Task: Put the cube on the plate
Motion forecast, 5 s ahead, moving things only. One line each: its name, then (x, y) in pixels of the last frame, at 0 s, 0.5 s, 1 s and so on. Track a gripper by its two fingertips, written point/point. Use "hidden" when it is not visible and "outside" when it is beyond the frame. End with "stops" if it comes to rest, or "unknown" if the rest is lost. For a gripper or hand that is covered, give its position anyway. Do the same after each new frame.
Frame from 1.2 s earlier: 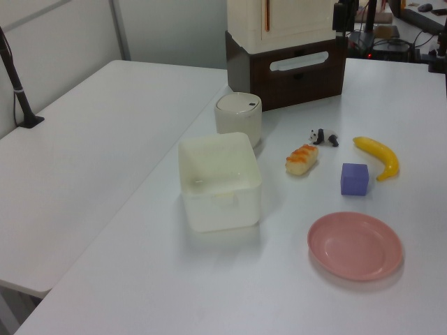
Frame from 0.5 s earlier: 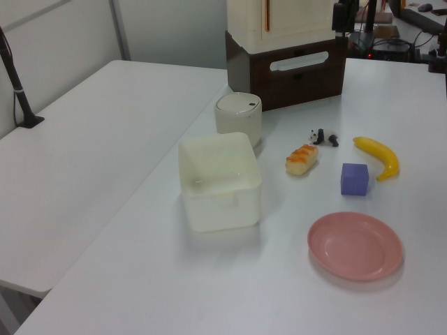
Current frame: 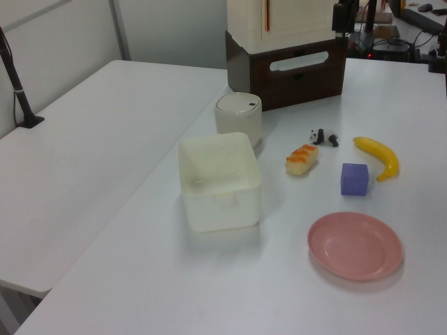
purple cube: (354, 179) (354, 179) (354, 179) (354, 179) (354, 179) (354, 179) (355, 180) (354, 185) (354, 205) (346, 230) (331, 240)
gripper: (350, 33)/(340, 46) (349, 37)/(341, 50) (347, 49)/(340, 63) (345, 82)/(342, 97) (348, 123)/(350, 141) (348, 157)/(354, 176) (349, 171)/(353, 184) (347, 175)/(353, 189) (346, 198)/(355, 214) (347, 207)/(359, 237) (330, 175)/(335, 204)

